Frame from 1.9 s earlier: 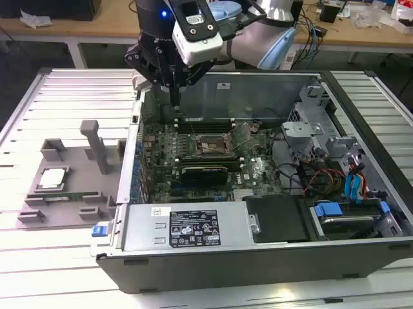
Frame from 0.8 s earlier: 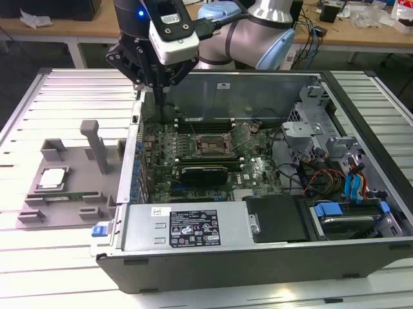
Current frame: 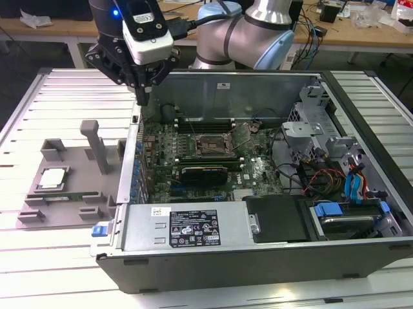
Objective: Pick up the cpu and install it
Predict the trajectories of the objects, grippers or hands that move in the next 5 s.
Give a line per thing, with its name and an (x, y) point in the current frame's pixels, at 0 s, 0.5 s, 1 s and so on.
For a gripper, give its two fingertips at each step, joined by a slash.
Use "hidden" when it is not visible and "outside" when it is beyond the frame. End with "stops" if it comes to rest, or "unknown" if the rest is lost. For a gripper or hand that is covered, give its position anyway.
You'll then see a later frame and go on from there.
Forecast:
gripper: (145, 105)/(145, 105) (139, 105)/(139, 105) (133, 105)/(133, 105) (128, 105)/(127, 105) (122, 105)/(122, 105) (118, 106)/(117, 106) (112, 106)/(112, 106) (105, 106)/(105, 106) (100, 106)/(99, 106) (95, 106)/(95, 106) (91, 106)/(91, 106)

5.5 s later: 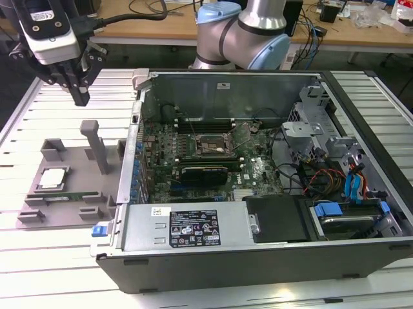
gripper: (86, 106)/(85, 106) (82, 106)/(81, 106) (71, 106)/(70, 106) (62, 106)/(62, 106) (55, 106)/(55, 106) (49, 107)/(49, 107) (43, 107)/(43, 107) (34, 107)/(33, 107) (29, 107)/(28, 107) (22, 107)/(22, 107) (15, 107)/(14, 107)

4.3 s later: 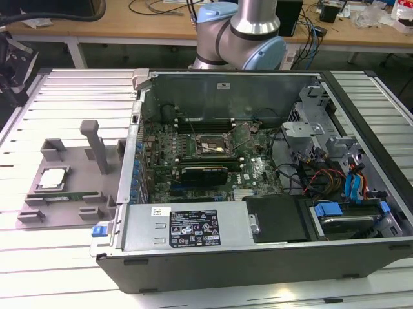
gripper: (25, 107)/(25, 107) (17, 107)/(17, 107) (9, 107)/(9, 107) (1, 107)/(1, 107) outside outside outside outside stops

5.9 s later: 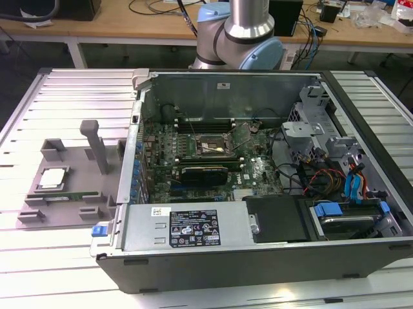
gripper: outside outside outside outside (3, 116)/outside (6, 120)/outside (9, 123)/outside (11, 125)/outside (12, 127)/outside (14, 129)/outside (15, 130)/outside

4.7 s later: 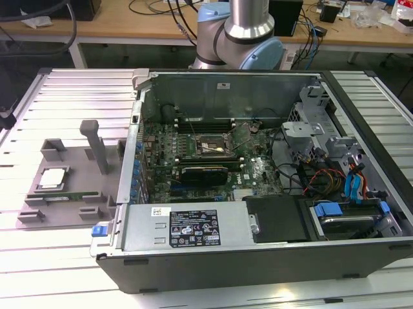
gripper: (14, 129)/outside (16, 131)/outside (20, 135)/outside (23, 136)/outside (24, 137)/outside (26, 138)/outside (28, 140)/outside (29, 141)/outside (30, 143)/outside stops

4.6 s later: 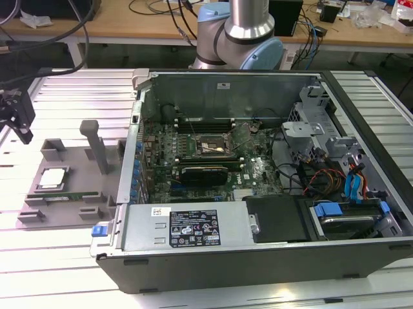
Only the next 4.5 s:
gripper: (31, 144)/outside (32, 145)/outside (33, 146)/(1, 148) (34, 147)/(1, 148) (39, 152)/(7, 155) (42, 154)/(10, 157) (45, 155)/(13, 159) (47, 157)/(16, 160) (49, 158)/(17, 162) (50, 160)/(19, 163)

